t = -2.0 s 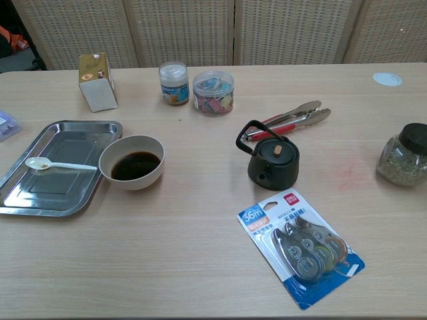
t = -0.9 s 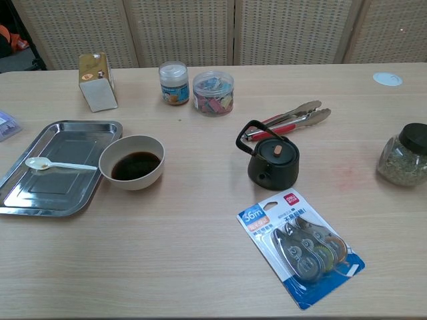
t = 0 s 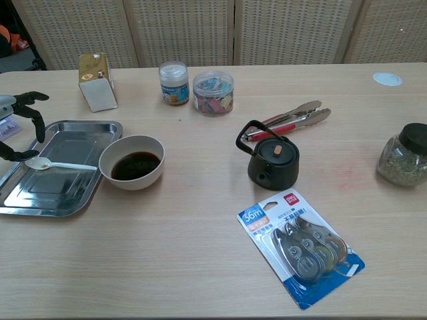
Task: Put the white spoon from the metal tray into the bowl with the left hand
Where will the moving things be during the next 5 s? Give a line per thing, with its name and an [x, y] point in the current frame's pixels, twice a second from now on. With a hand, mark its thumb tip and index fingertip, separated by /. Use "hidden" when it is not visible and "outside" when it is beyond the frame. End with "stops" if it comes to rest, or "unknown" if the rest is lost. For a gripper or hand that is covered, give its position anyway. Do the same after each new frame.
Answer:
white plastic spoon: [58, 165] [58, 165] [58, 165] [58, 165] [58, 165] [58, 165] [58, 165] [59, 163] [59, 154] [64, 133] [101, 112]
left robot hand: [38, 153]/[41, 141] [64, 159]/[69, 148] [78, 162]/[83, 154] [84, 165]/[89, 158] [87, 167]/[92, 161] [89, 169]/[93, 164] [89, 171]/[92, 165] [88, 171]/[91, 165] [85, 159]/[87, 153] [87, 129]/[89, 122] [103, 92]/[106, 87]

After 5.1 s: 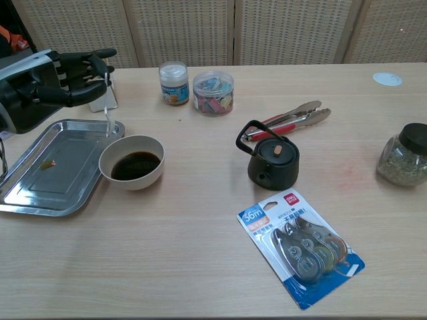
white plastic spoon: [108, 108] [134, 130] [143, 142] [141, 141] [142, 140] [156, 143] [154, 147] [144, 146] [152, 141] [153, 148] [141, 142]
left robot hand: [106, 85]/[109, 80] [133, 106]/[135, 99] [143, 119]/[144, 111] [140, 120]/[141, 112] [143, 121]/[144, 113] [158, 125]/[159, 117] [155, 130]/[156, 122] [142, 124]/[143, 116] [154, 122]/[154, 113] [153, 131]/[154, 123] [139, 121]/[140, 113]

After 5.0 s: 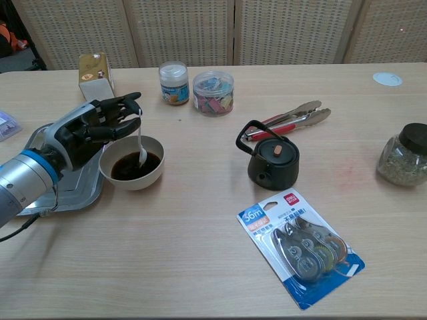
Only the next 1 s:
white plastic spoon: [141, 142] [152, 146] [158, 154]
left robot hand: [139, 121]/[140, 113] [153, 128]/[154, 120] [148, 128]/[142, 93]

